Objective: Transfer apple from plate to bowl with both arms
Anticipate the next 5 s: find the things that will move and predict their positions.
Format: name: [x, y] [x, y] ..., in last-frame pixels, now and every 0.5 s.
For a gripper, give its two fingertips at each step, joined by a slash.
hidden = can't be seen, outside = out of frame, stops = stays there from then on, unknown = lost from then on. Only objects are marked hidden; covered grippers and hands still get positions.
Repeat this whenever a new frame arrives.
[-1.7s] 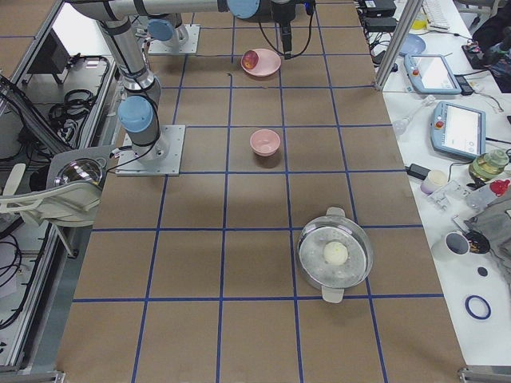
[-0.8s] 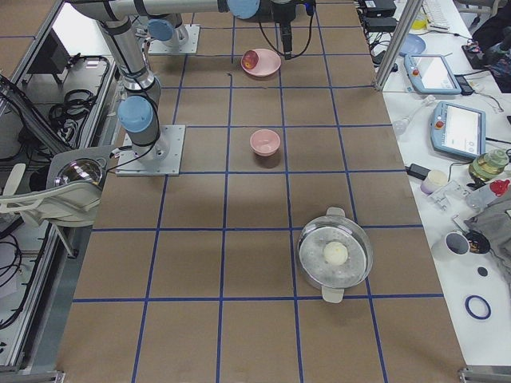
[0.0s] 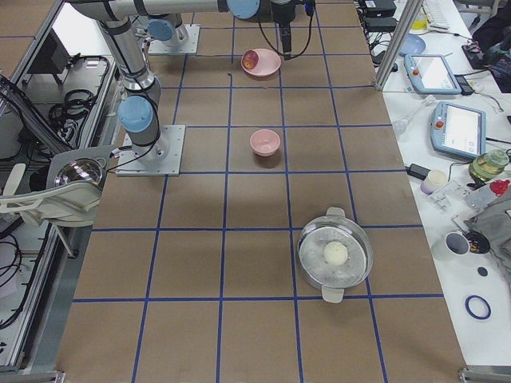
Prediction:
small pink bowl: [265, 142] [265, 142] [265, 142] [265, 142] [265, 142] [265, 142] [265, 142] [265, 142] [269, 138] [274, 132] [272, 114]
right gripper: [287, 59]/[287, 53] [287, 59]/[287, 53] [287, 60]/[287, 53] [288, 64]/[287, 58] [290, 85]/[289, 78] [286, 106]/[287, 99] [279, 129]/[279, 121] [271, 151]/[272, 144] [272, 152]/[273, 146] [276, 145]/[276, 141] [273, 127]/[273, 123]

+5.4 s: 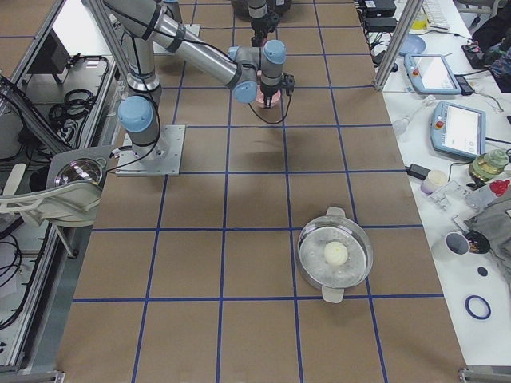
red apple: [258, 44] hidden hidden hidden [270, 76] [268, 83] [267, 90] [265, 95] stops
left gripper: [255, 47]/[262, 41] [261, 49]/[265, 43] [266, 57]/[267, 50] [271, 69]/[268, 62] [275, 81]/[268, 74] [272, 88]/[267, 80] [269, 94]/[265, 87] [268, 96]/[266, 88] [273, 87]/[270, 79] [278, 77]/[275, 69] outside
right gripper: [267, 108]/[268, 104] [274, 109]/[275, 103] [277, 98]/[277, 91] [278, 80]/[278, 73] [279, 63]/[278, 57] [281, 61]/[280, 55] stops

